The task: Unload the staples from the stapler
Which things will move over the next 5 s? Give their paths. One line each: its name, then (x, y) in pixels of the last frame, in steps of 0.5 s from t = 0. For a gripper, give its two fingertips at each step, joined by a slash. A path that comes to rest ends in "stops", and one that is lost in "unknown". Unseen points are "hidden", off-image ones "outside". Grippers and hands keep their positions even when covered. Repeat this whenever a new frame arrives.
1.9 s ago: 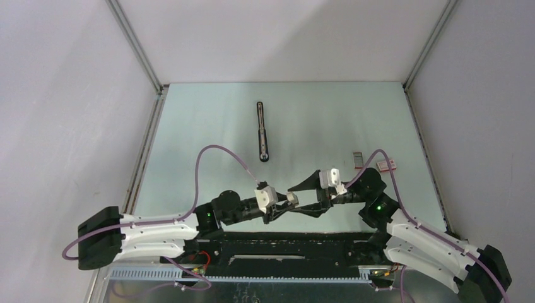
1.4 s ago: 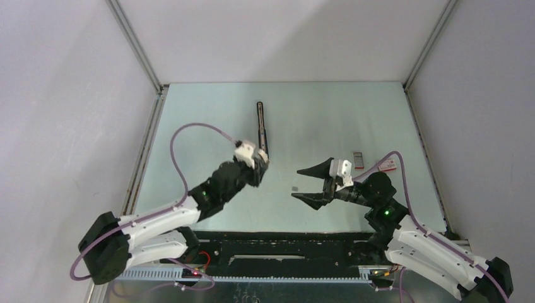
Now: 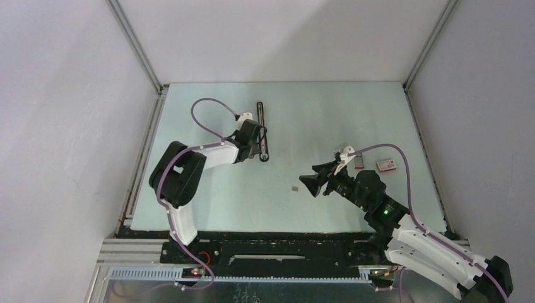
robot's left gripper: (248, 148)/(254, 147) (246, 147)/(257, 145) (234, 140)/(251, 135) (216, 152)/(236, 148) (206, 151)/(230, 152) (203, 155)/(227, 156) stops
robot's right gripper: (300, 177)/(312, 167) (302, 174)/(314, 166) (323, 160)/(338, 161) (342, 163)/(357, 172) (355, 147)/(372, 155) (355, 149)/(371, 158) (351, 148)/(366, 157) (340, 150)/(354, 157) (335, 152)/(350, 157) (342, 154)/(363, 160) (341, 159)/(362, 166)

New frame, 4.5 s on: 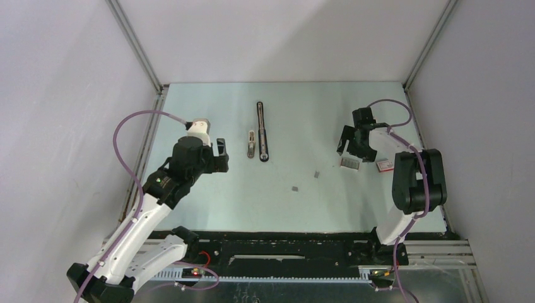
open tray of staples: (349, 164) (349, 164) (349, 165) (340, 165) (325, 164) (310, 163) (301, 166) (298, 172) (296, 180) (295, 188) (296, 189)
robot's right gripper: (342, 154)/(363, 160) (341, 160)/(362, 167) (343, 162)/(360, 167) (339, 163)/(355, 167) (323, 163)/(340, 165) (303, 159)/(319, 159) (292, 166)/(308, 165) (290, 171)/(306, 169) (289, 181)/(305, 179) (288, 187)/(304, 186) (288, 188)/(305, 187)

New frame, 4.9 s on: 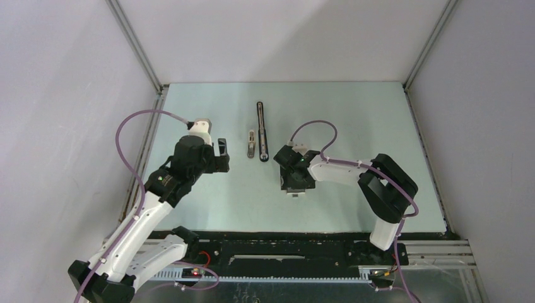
robot's right gripper: (288, 188)/(305, 187) (289, 186)/(307, 186) (289, 184)/(310, 183) (303, 162)/(327, 162) (315, 161)/(337, 166) (316, 164)/(337, 170) (315, 167)/(330, 170) (312, 171)/(323, 172) (314, 172)/(322, 173) (315, 173)/(320, 174) (317, 175)/(319, 175)

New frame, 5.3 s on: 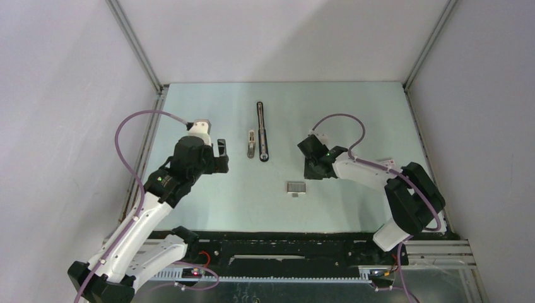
robot's right gripper: (309, 176)/(311, 176) (301, 182)/(303, 182) (301, 185)/(303, 186) (301, 188)/(304, 188) (301, 188)/(304, 188) (299, 188)/(307, 188) (296, 186)/(305, 186) (291, 198)/(303, 197) (289, 197)/(299, 196) stops

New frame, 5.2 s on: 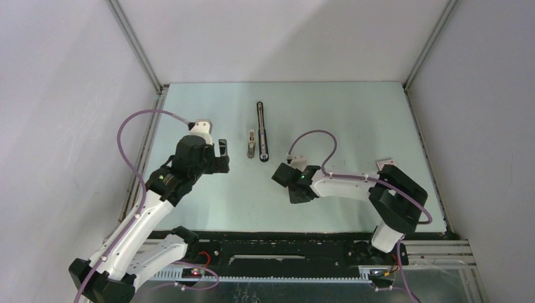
robot's right gripper: (297, 198)/(301, 198) (320, 201)/(328, 202) (310, 195)/(327, 197) (308, 199)/(324, 198) (308, 203)/(323, 202) (314, 205)/(325, 204) (316, 204)/(323, 203) (318, 203)/(320, 203) (306, 185)/(308, 185) (303, 185)/(305, 185) (302, 186)/(303, 185)

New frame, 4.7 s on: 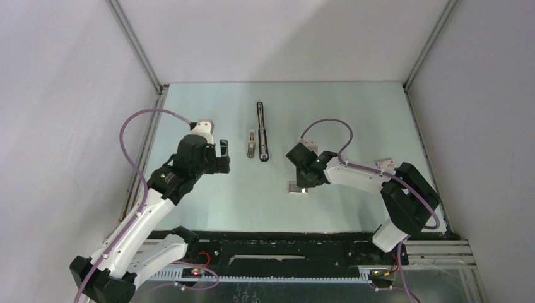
red and white staple box sleeve: (386, 165) (386, 165) (386, 165) (386, 165) (386, 165) (386, 165) (386, 165) (386, 165) (370, 165) (355, 166) (342, 167)
robot's right gripper: (302, 185)/(304, 185) (301, 186)/(304, 186) (299, 186)/(304, 186) (322, 166)/(329, 167) (368, 156)/(381, 165) (395, 152)/(407, 167) (397, 152)/(408, 166) (391, 155)/(400, 165) (382, 160)/(389, 166) (360, 158)/(367, 163) (340, 161)/(348, 164)

